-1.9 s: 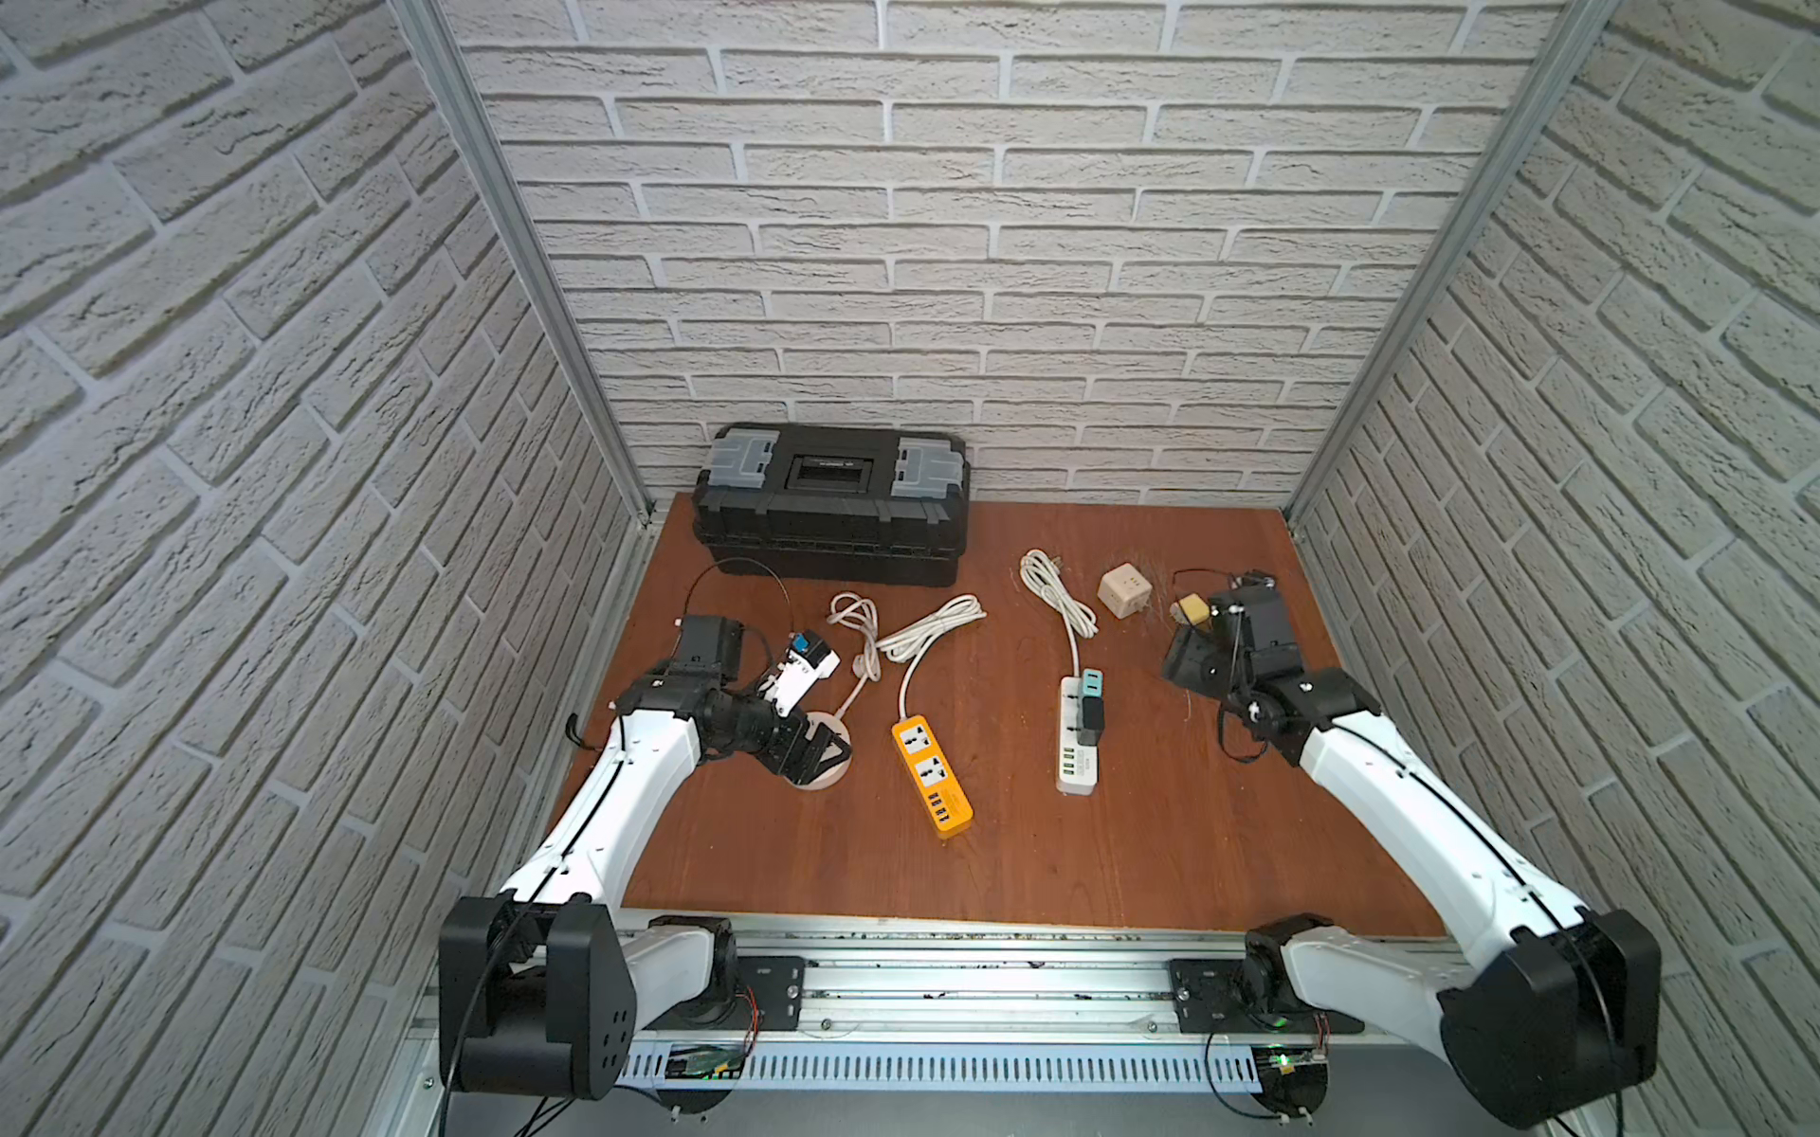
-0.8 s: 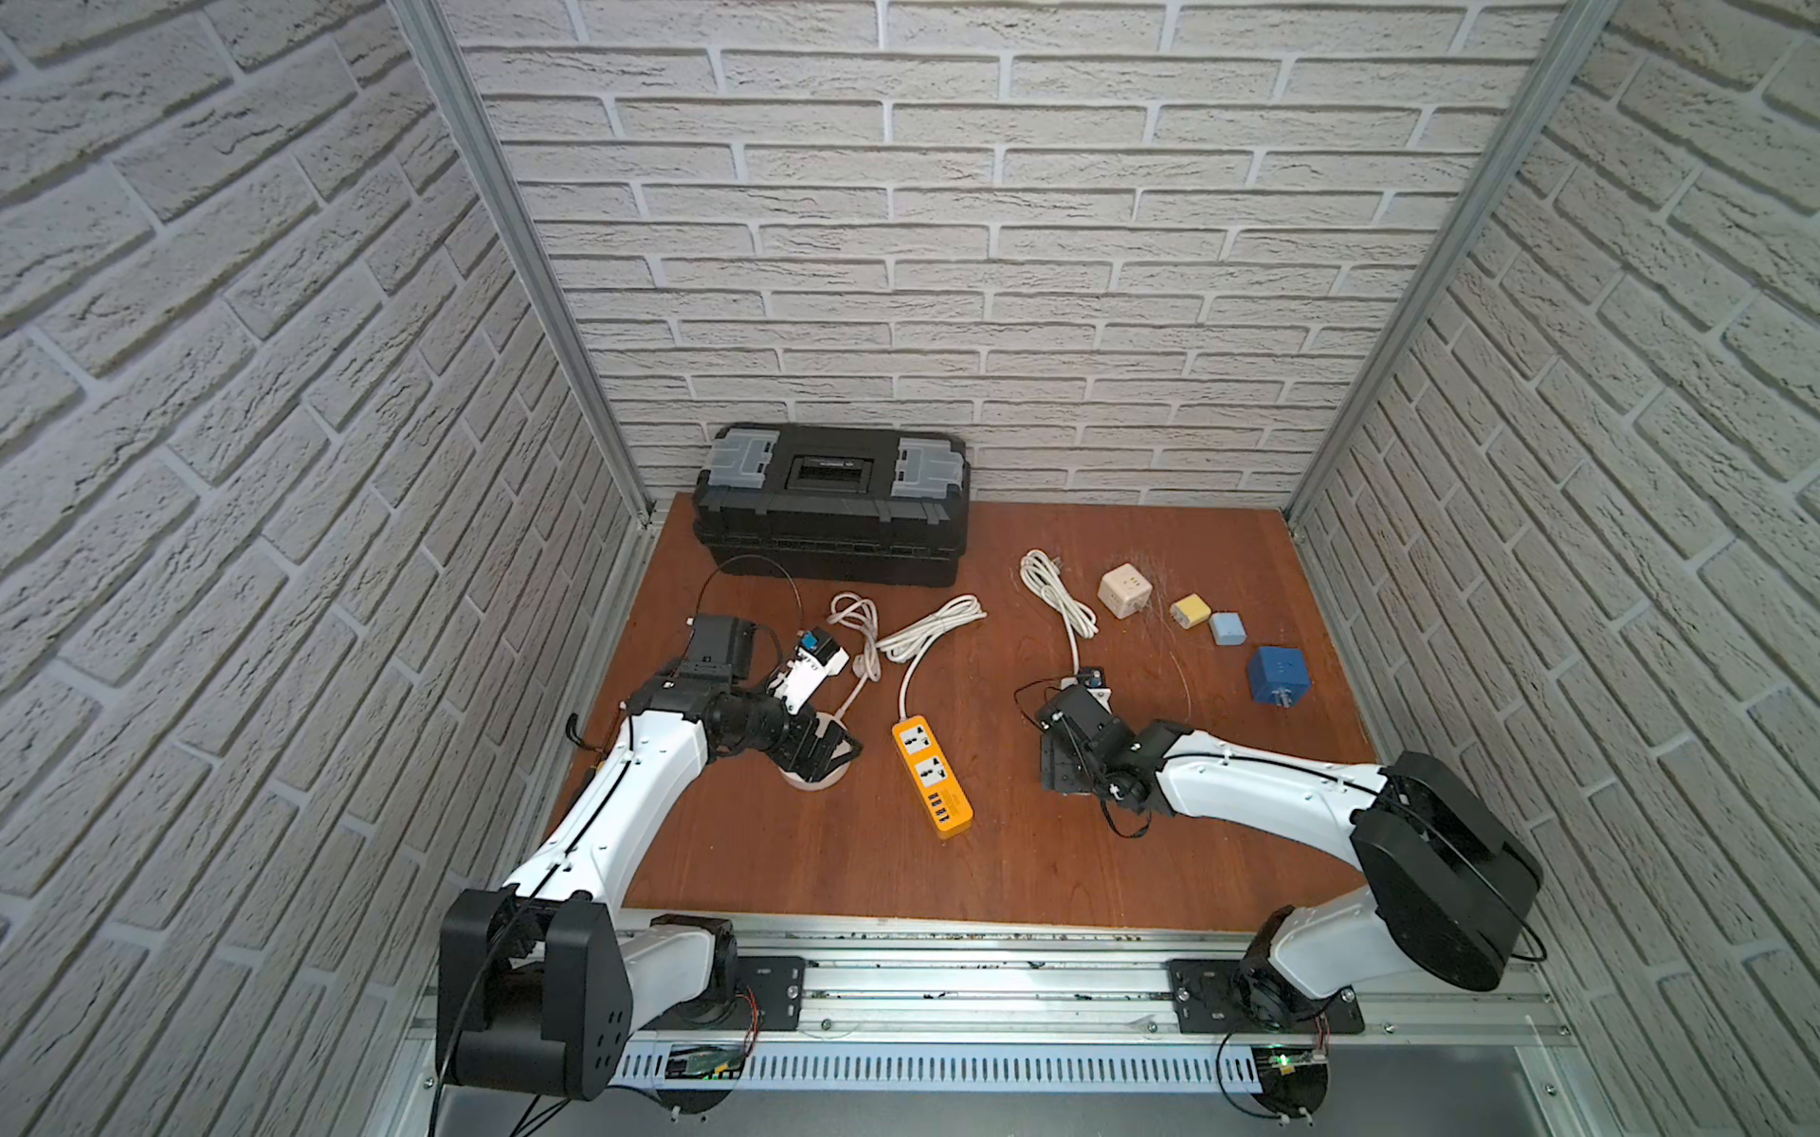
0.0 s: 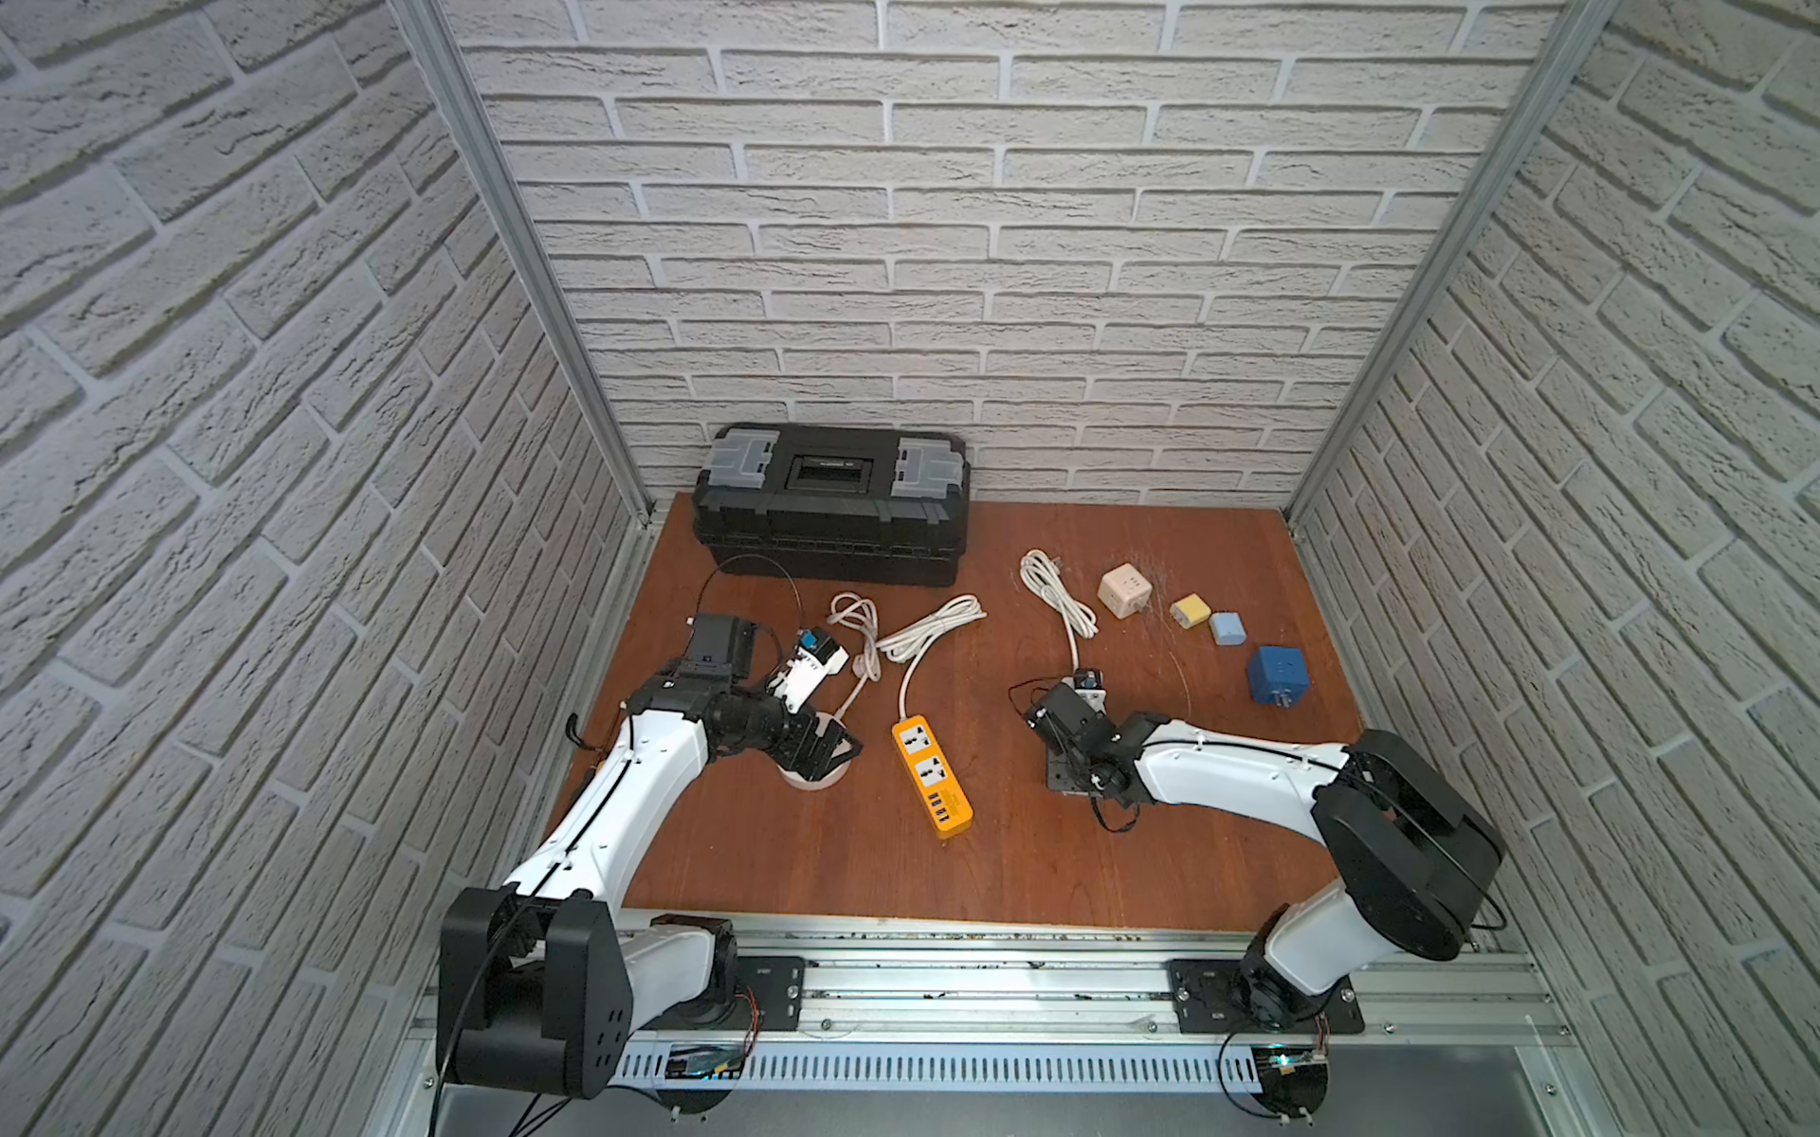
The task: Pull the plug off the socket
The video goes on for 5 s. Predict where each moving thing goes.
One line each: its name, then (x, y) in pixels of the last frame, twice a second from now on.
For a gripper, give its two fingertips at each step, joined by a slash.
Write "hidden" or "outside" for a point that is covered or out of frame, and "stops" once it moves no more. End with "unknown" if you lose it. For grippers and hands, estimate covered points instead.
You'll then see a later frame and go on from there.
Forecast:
white power strip: (1075, 739) (1043, 766) (1013, 791) (995, 799) stops
robot's left gripper: (815, 717)/(859, 747) (815, 716)/(857, 747) (821, 718)/(861, 750) (837, 728)/(873, 762) (912, 733)/(916, 737) (962, 753)/(962, 754) stops
robot's right gripper: (1057, 759)/(1094, 762) (1046, 776)/(1080, 775) (1004, 816)/(1037, 807) (978, 826)/(1024, 808) (1001, 777)/(1051, 765) (1023, 784)/(1072, 775) (1020, 789)/(1066, 779) (1008, 800)/(1051, 788) (1004, 797)/(1047, 785) (992, 793)/(1031, 779) (998, 789)/(1015, 783)

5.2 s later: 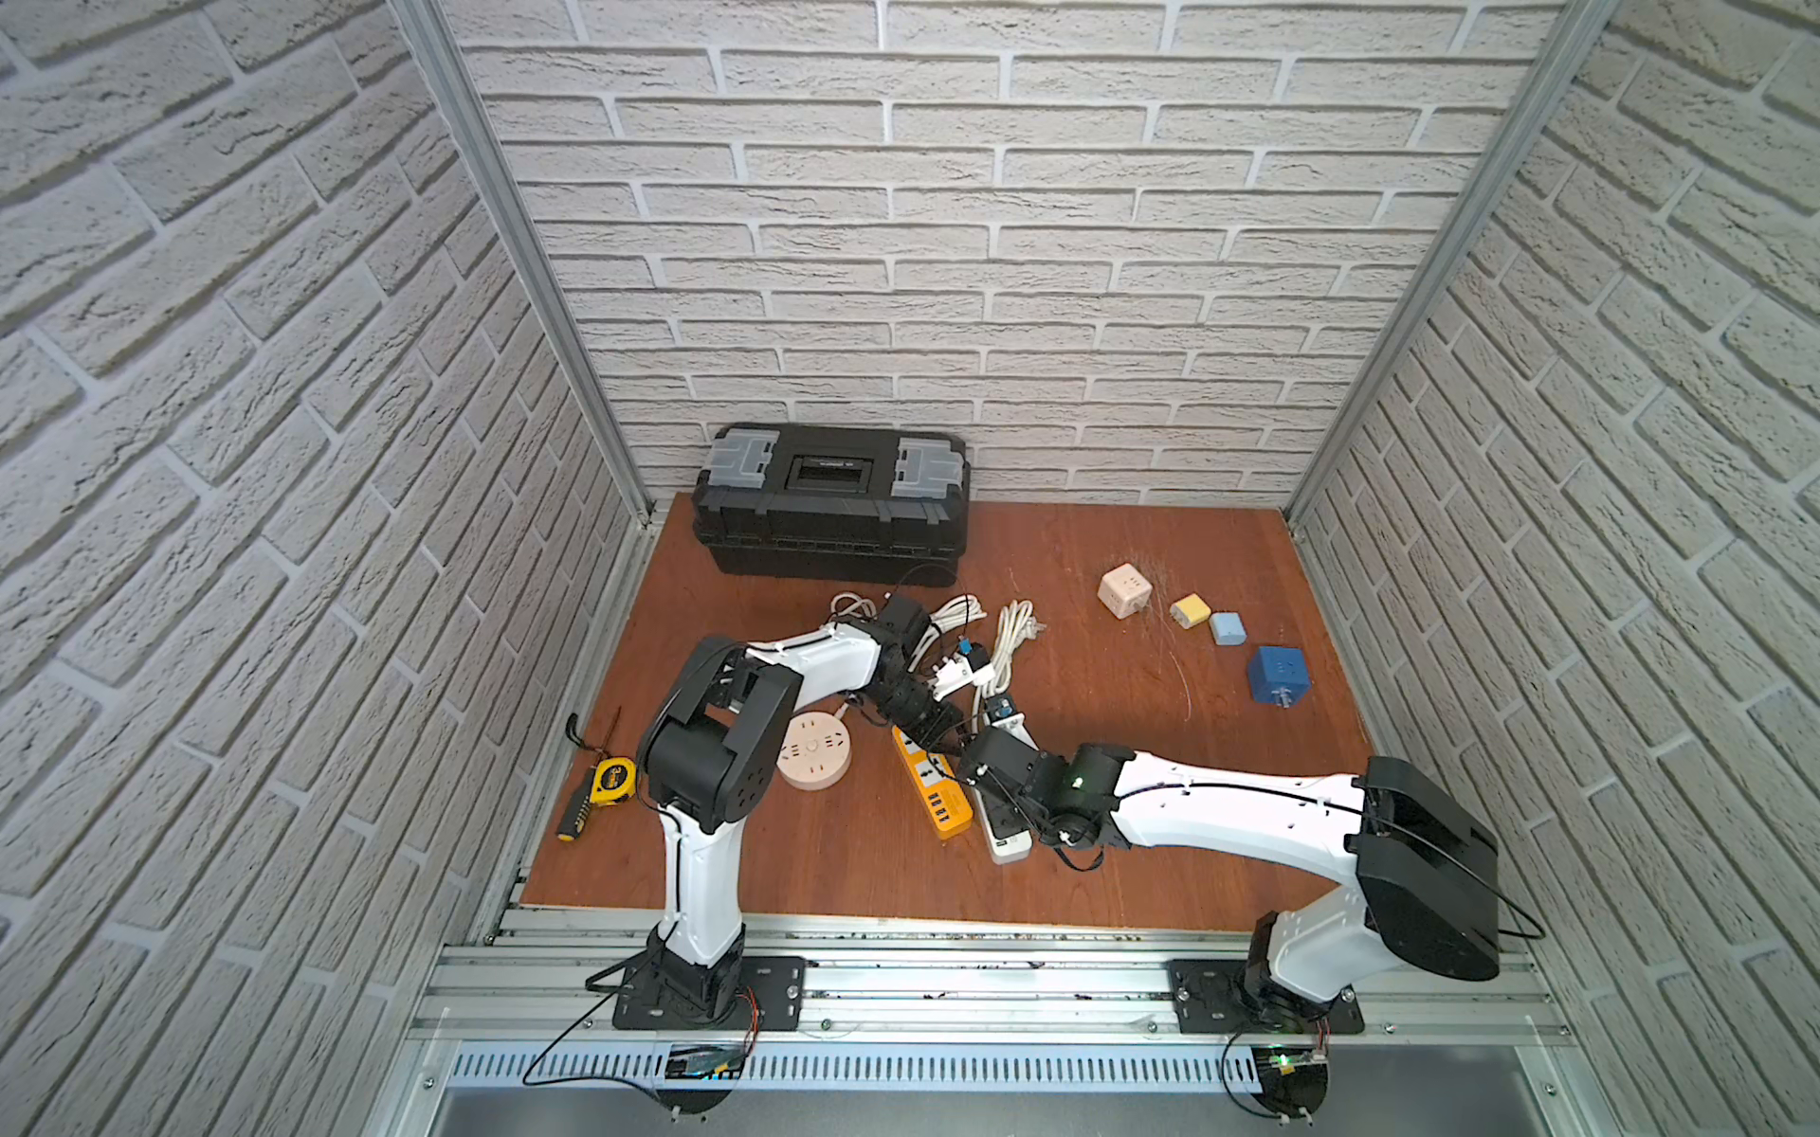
robot's right gripper: (998, 789)/(1015, 783) (995, 789)/(1012, 783) (996, 788)/(1014, 782) (992, 779)/(1010, 774) (1061, 726)/(1081, 727) (1120, 693)/(1135, 702) (1118, 676)/(1130, 687) (1108, 645)/(1117, 657) (1096, 666)/(1114, 688) (1081, 662)/(1117, 688) (1033, 711)/(1067, 711)

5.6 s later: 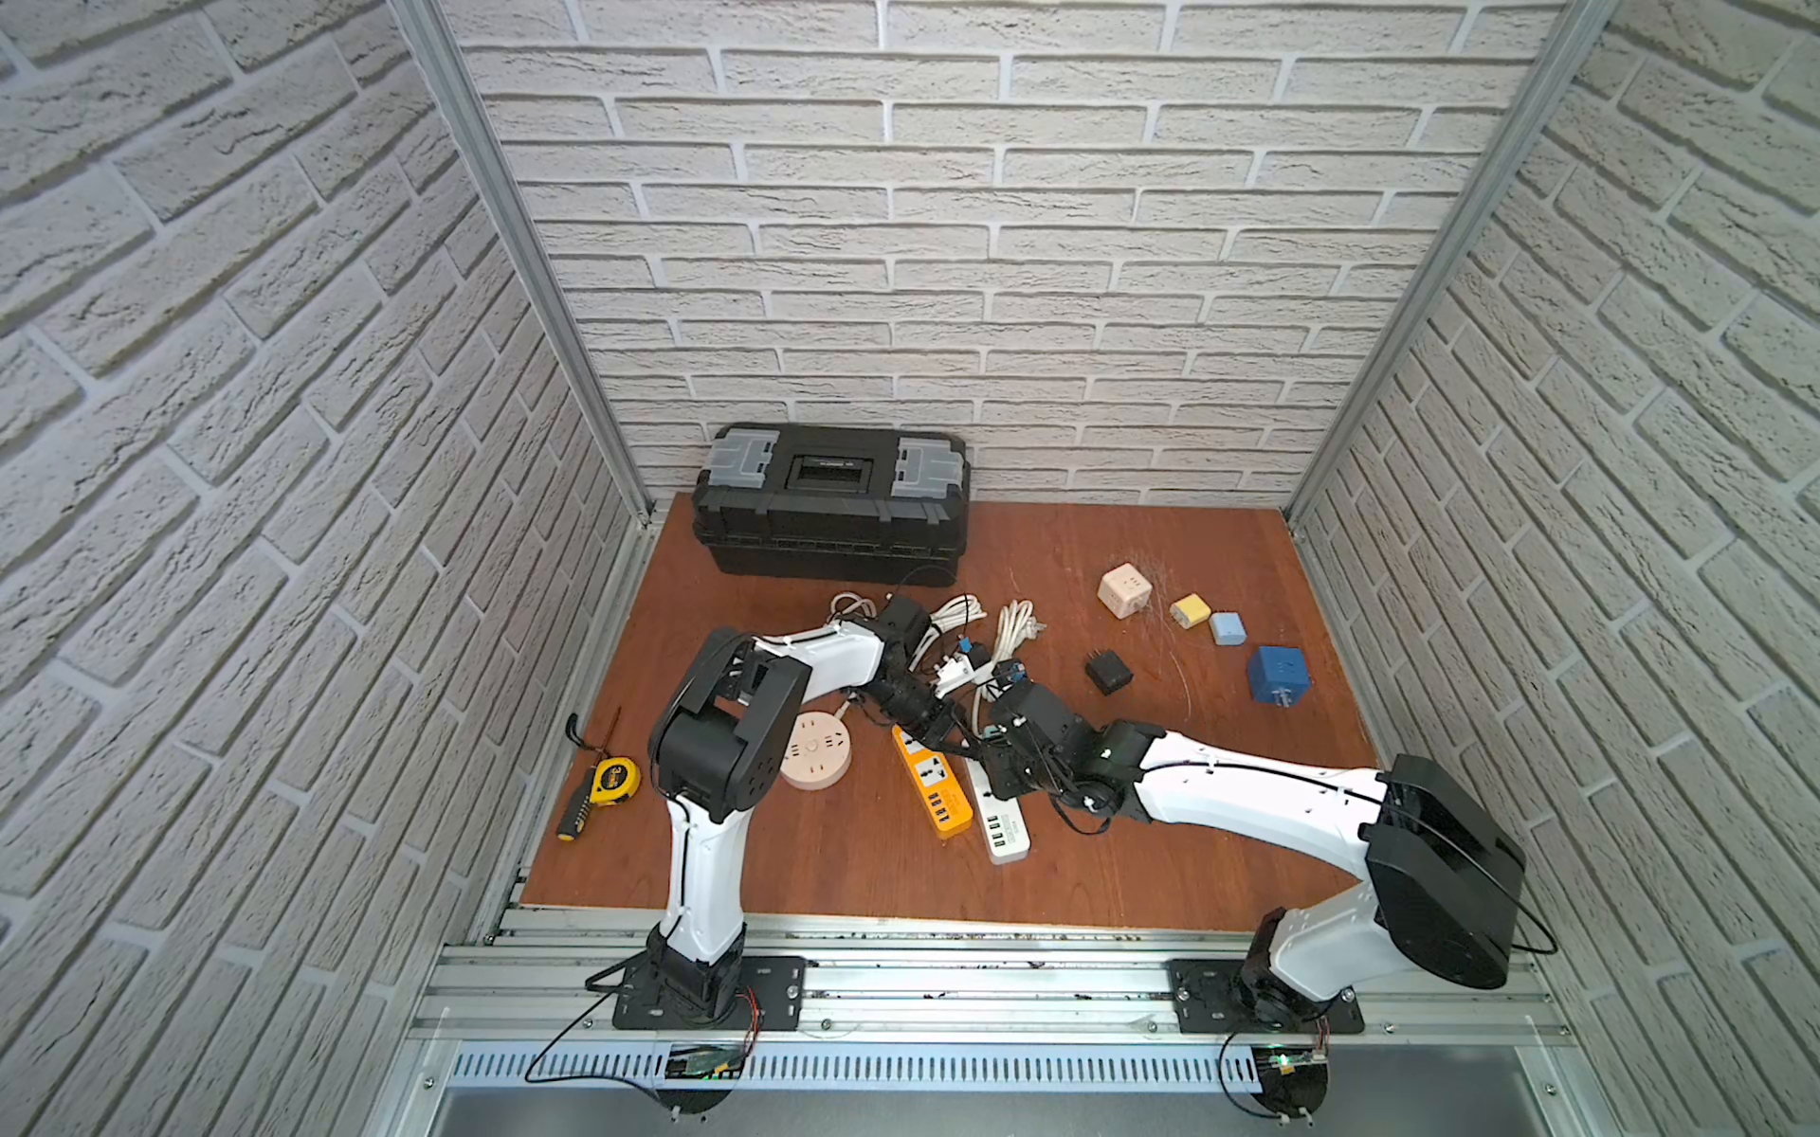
teal plug adapter: hidden hidden hidden hidden hidden hidden (993, 727) (1007, 723) (1032, 720) (1061, 716) (1152, 696)
robot's left gripper: (975, 753)/(976, 754) (974, 752)/(975, 752) (973, 753)/(973, 753) (972, 752)/(973, 752) (972, 752)/(973, 752) (972, 752)/(973, 752) (972, 752)/(973, 752) (972, 752)/(973, 752) (970, 748)/(981, 752) (974, 720)/(995, 750) (905, 666)/(943, 720)
robot's right gripper: (981, 757)/(1009, 749) (991, 750)/(1002, 747) (985, 754)/(998, 749) (986, 749)/(1000, 745) (987, 749)/(1001, 744) (987, 741)/(1001, 737) (991, 740)/(1005, 735) (1002, 737)/(1016, 733) (1020, 727)/(1035, 725) (1057, 728)/(1072, 727) (1145, 706)/(1159, 711)

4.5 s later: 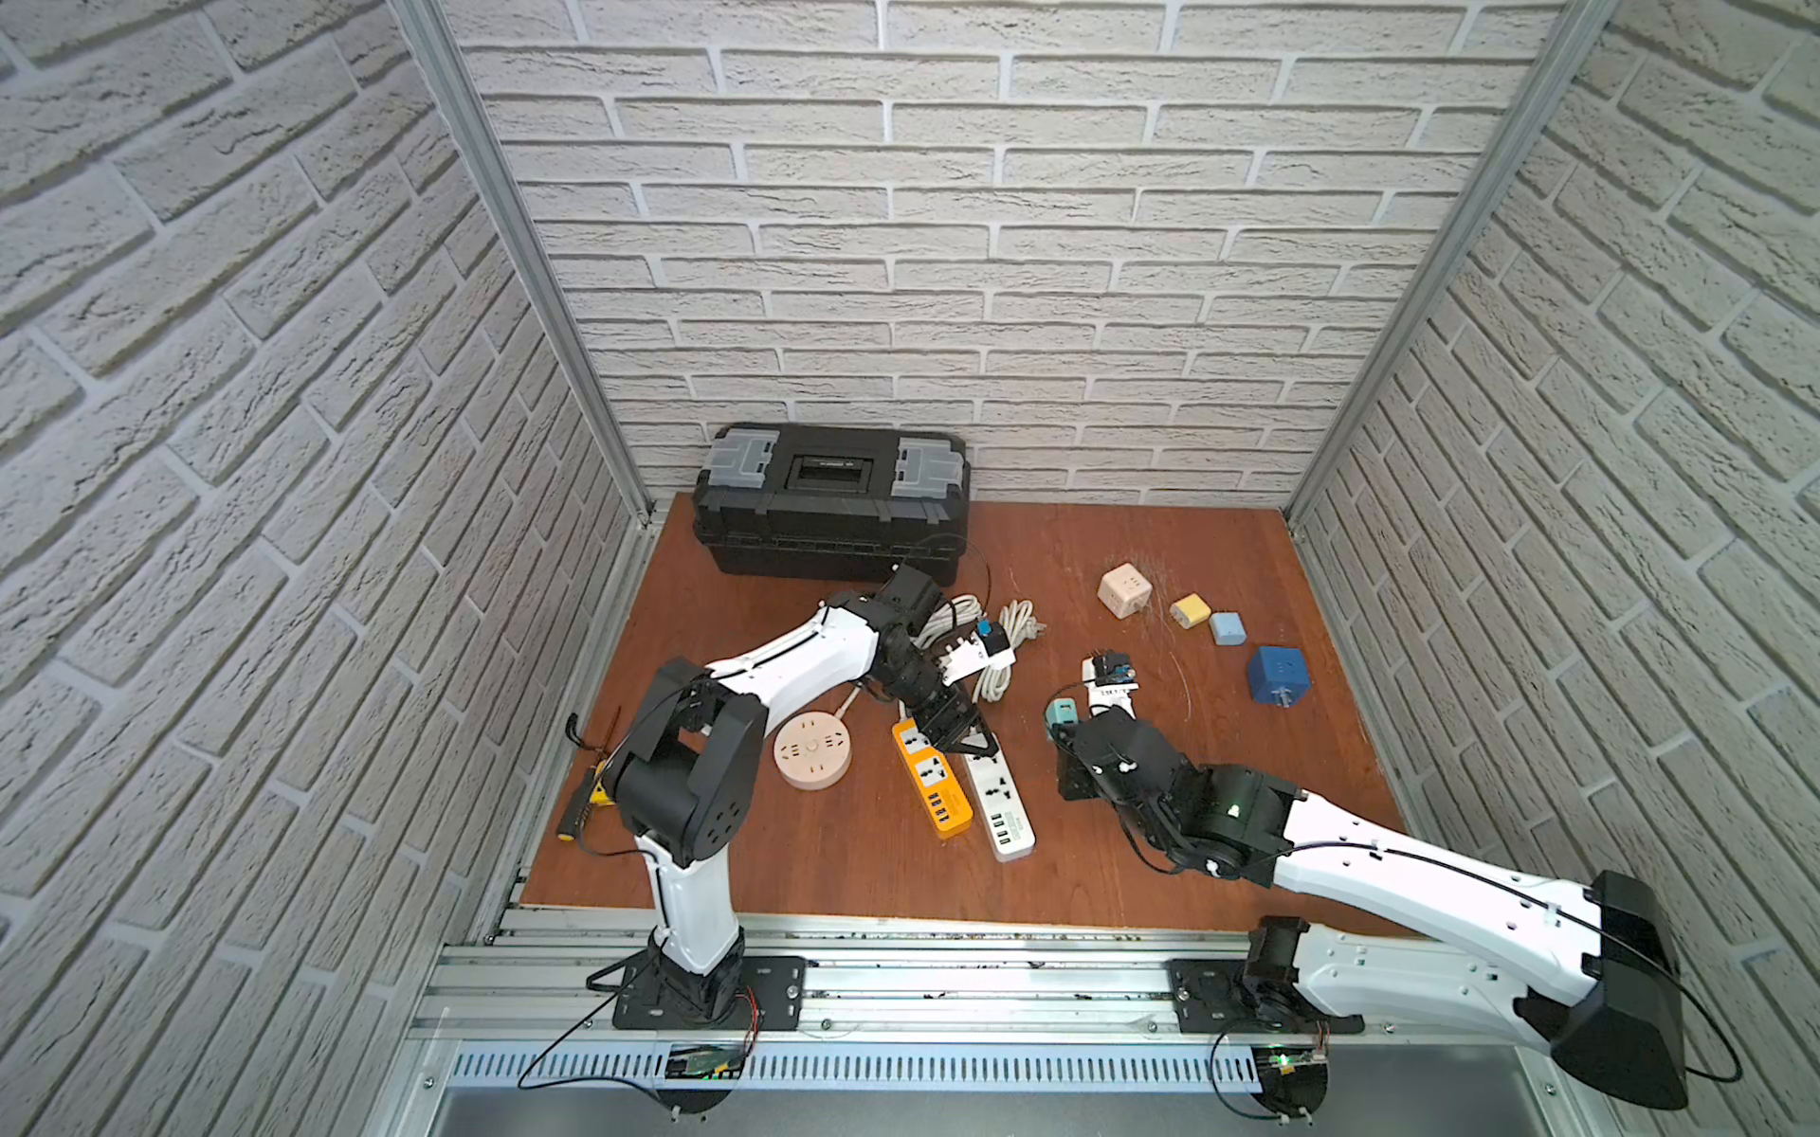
teal plug adapter: (1061, 716) (1152, 696) (1179, 694) (1197, 694) (1189, 694) (1180, 679) (1169, 665) hidden hidden (1169, 674) (1169, 674)
robot's left gripper: (974, 720)/(995, 750) (905, 666)/(943, 720) (794, 689)/(847, 716) (790, 699)/(845, 725) (786, 696)/(843, 722) (786, 695)/(842, 721) (786, 695)/(842, 721) (786, 696)/(843, 721) (785, 696)/(842, 720) (728, 686)/(791, 694) (718, 689)/(781, 696)
robot's right gripper: (1057, 728)/(1072, 727) (1145, 706)/(1159, 711) (1175, 706)/(1187, 715) (1194, 695)/(1203, 705) (1185, 693)/(1192, 703) (1179, 677)/(1186, 688) (1167, 655)/(1174, 666) (1157, 664)/(1180, 694) (1141, 653)/(1199, 688) (1094, 706)/(1159, 703) (1098, 717)/(1165, 701)

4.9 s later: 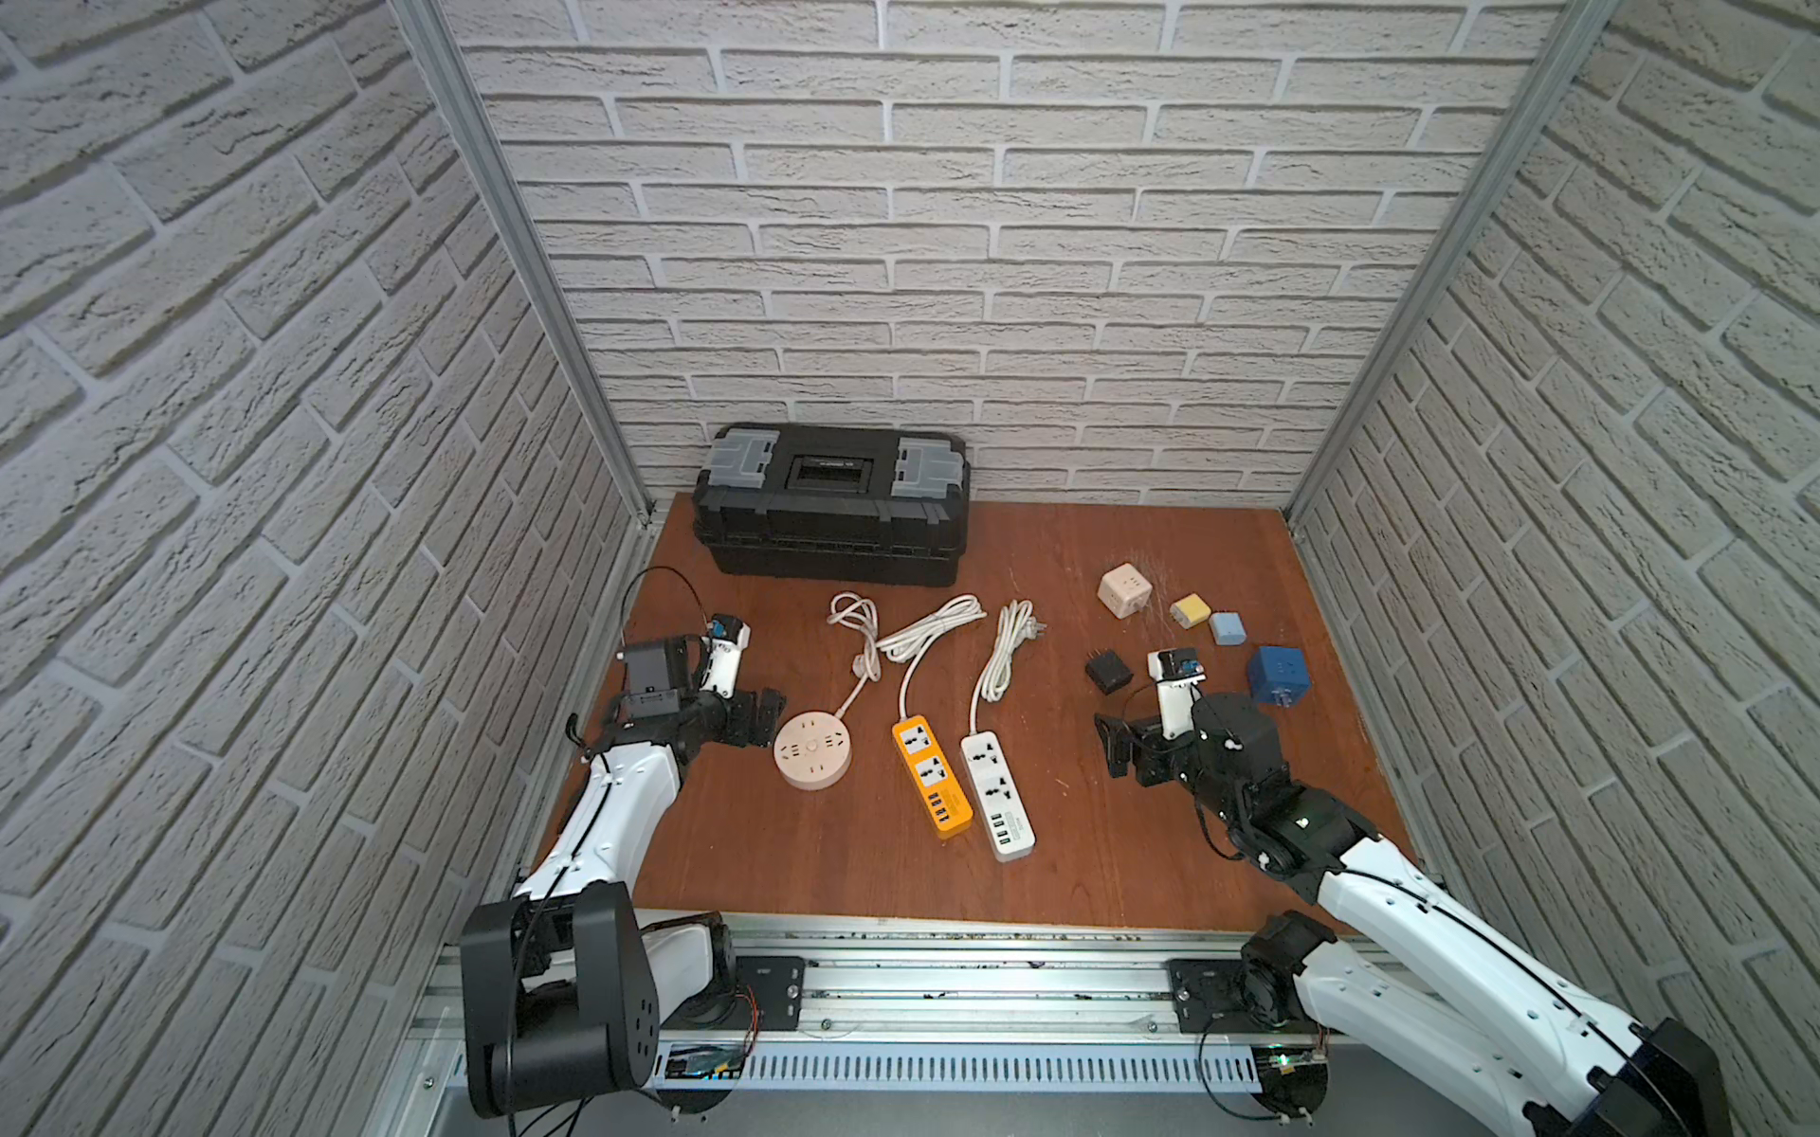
robot's left gripper: (718, 692)/(781, 699) (724, 683)/(786, 690) (715, 661)/(778, 666) stops
robot's right gripper: (1097, 717)/(1163, 702) (1116, 714)/(1185, 702) (1126, 713)/(1197, 705) (1131, 717)/(1202, 707) (1135, 711)/(1207, 703) (1161, 708)/(1232, 703) (1157, 687)/(1222, 686) (1148, 657)/(1211, 653) stops

